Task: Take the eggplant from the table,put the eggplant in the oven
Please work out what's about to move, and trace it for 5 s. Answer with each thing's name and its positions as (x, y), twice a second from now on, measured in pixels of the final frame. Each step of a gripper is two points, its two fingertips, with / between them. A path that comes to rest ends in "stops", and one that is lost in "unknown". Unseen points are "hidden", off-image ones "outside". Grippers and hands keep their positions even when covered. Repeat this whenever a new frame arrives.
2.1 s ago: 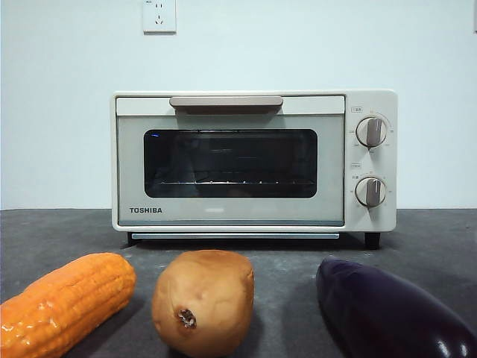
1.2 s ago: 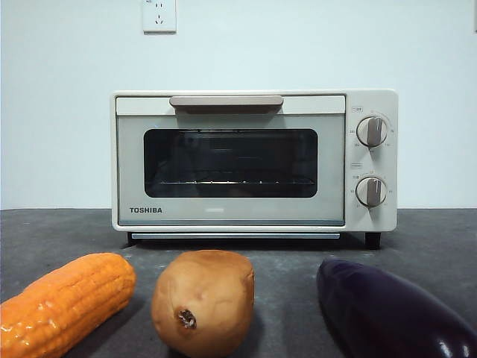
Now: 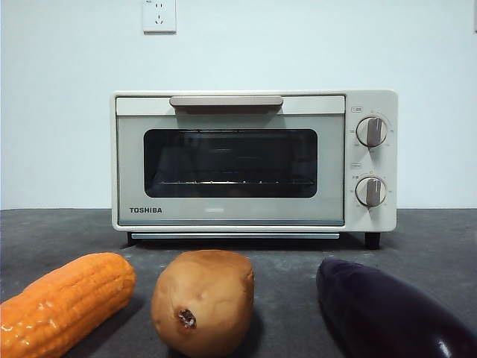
purple eggplant: (402, 317) (402, 317) (404, 318) (409, 320) (428, 203) (451, 55) (465, 4) (467, 4) hidden (352, 60) (255, 138)
oven door with glass window: (231, 160) (231, 160) (231, 160) (231, 160) (231, 160) (231, 160) (231, 160) (230, 165) (226, 200) (225, 236) (225, 239)
left gripper: outside outside outside outside outside outside (211, 87)/(216, 83) (207, 99)/(213, 96) (169, 98)/(178, 95) (48, 54)/(57, 49) outside
right gripper: outside outside (402, 143)/(457, 138) (341, 272)/(403, 260) (369, 197)/(420, 182) (410, 63)/(464, 56) outside outside outside (293, 51)/(328, 45) (229, 145)/(242, 133)

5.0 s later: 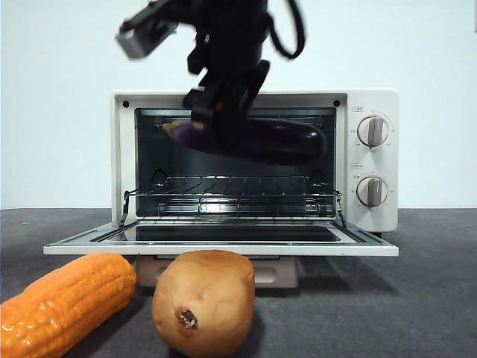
purple eggplant: (250, 141) (239, 163) (243, 169) (243, 169) (243, 169) (243, 169) (245, 164) stops
oven door with glass window: (225, 239) (225, 239) (225, 239) (225, 239) (225, 239) (225, 238) (228, 208) (231, 172) (231, 160) stops
left gripper: outside outside outside (26, 230)/(34, 224) (37, 253)/(44, 246) (56, 271)/(64, 262) (88, 235)/(92, 227) (114, 171)/(116, 166) (122, 128)/(125, 123) (108, 53)/(111, 49) (71, 29)/(75, 24)
right gripper: (226, 149)/(238, 136) (220, 171)/(232, 158) (200, 173)/(215, 158) outside outside outside outside outside outside outside outside

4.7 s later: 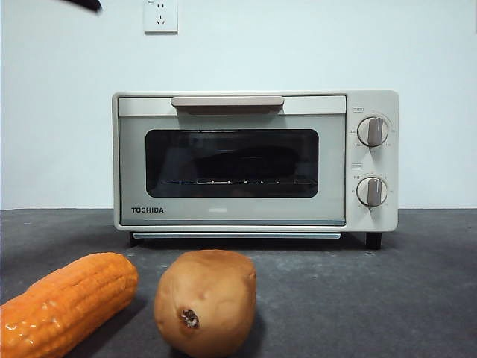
left gripper: (98, 12)/(101, 7) (54, 40)/(58, 34) (27, 59)/(32, 51) (13, 44)/(17, 37) outside outside outside outside outside outside outside
right gripper: outside outside (386, 45)/(390, 52) (386, 44)/(390, 51) (386, 43)/(391, 51) (386, 43)/(391, 51) (386, 43)/(391, 51) (386, 43)/(391, 51) (423, 4)/(428, 11) outside outside

